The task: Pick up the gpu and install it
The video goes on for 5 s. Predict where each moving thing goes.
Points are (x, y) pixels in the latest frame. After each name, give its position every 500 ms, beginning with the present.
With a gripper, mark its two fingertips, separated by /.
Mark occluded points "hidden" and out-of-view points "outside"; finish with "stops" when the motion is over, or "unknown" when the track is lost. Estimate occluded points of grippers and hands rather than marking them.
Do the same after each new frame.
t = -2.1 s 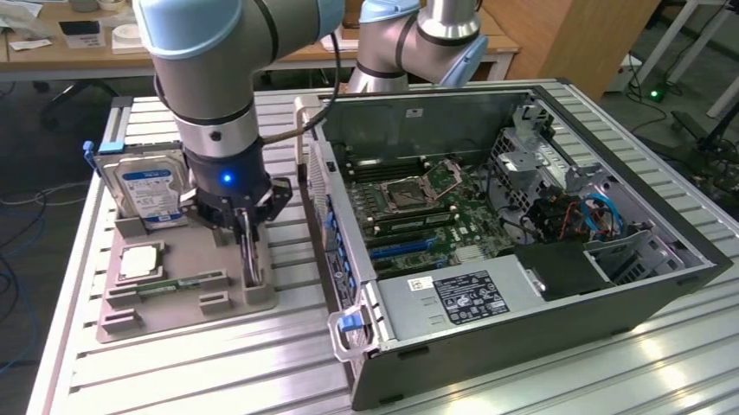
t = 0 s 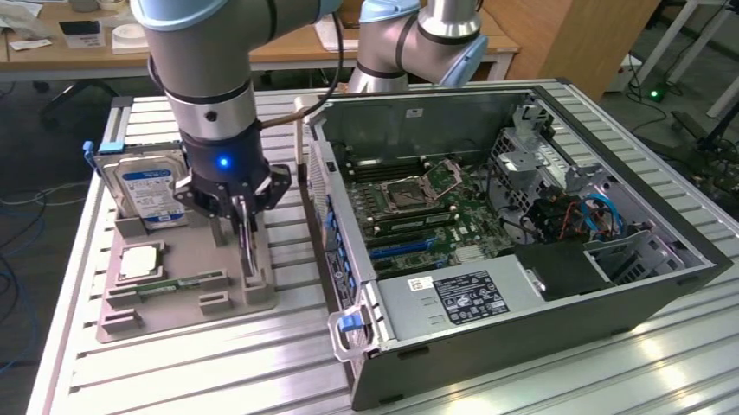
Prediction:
graphics card: (247, 237) (246, 235) (246, 233) (246, 231) (245, 230) (245, 229) (245, 228) (244, 226) stops
gripper: (252, 228)/(239, 230) (252, 226)/(238, 228) (251, 224)/(238, 226) (251, 223)/(237, 225) (251, 221)/(237, 223) (251, 221)/(237, 223) (250, 219)/(237, 221) (250, 217)/(236, 219) (250, 216)/(236, 218) stops

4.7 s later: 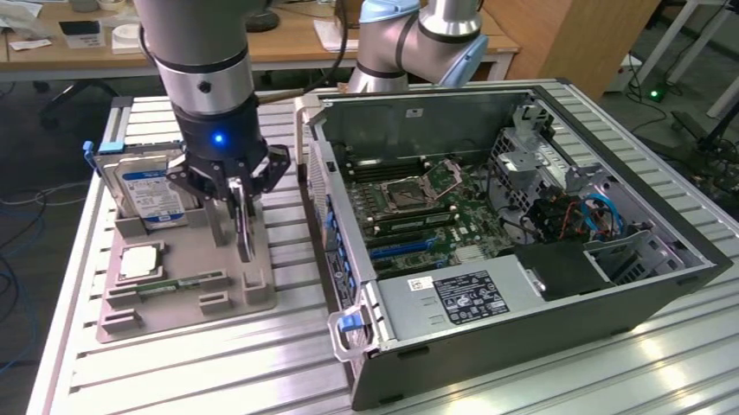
graphics card: (244, 222) (243, 221) (243, 219) (242, 217) (242, 215) (242, 213) (241, 210) (241, 207) stops
gripper: (249, 213)/(235, 215) (249, 209)/(235, 211) (248, 207)/(234, 209) (248, 205)/(234, 207) (248, 203)/(234, 205) (248, 201)/(233, 203) (247, 199)/(233, 201) (247, 197)/(232, 198) stops

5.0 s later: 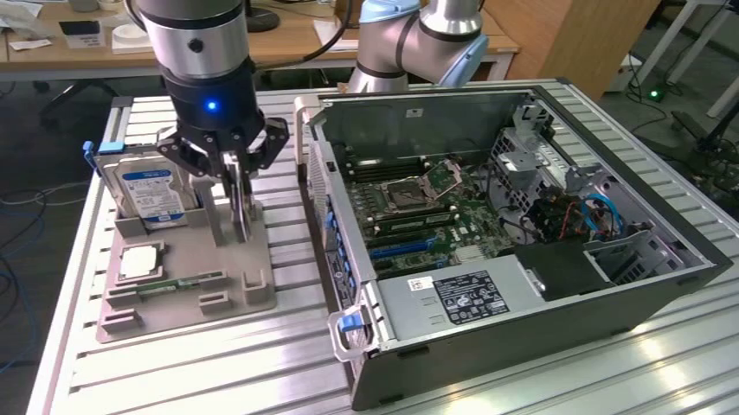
graphics card: (240, 202) (240, 200) (239, 198) (239, 196) (239, 195) (239, 194) (239, 192) (238, 190) stops
gripper: (246, 191)/(231, 193) (246, 189)/(231, 191) (245, 187)/(230, 189) (245, 186)/(230, 187) (245, 184)/(230, 186) (244, 183)/(229, 185) (244, 182)/(229, 184) (244, 180)/(229, 182) (244, 178)/(228, 180) stops

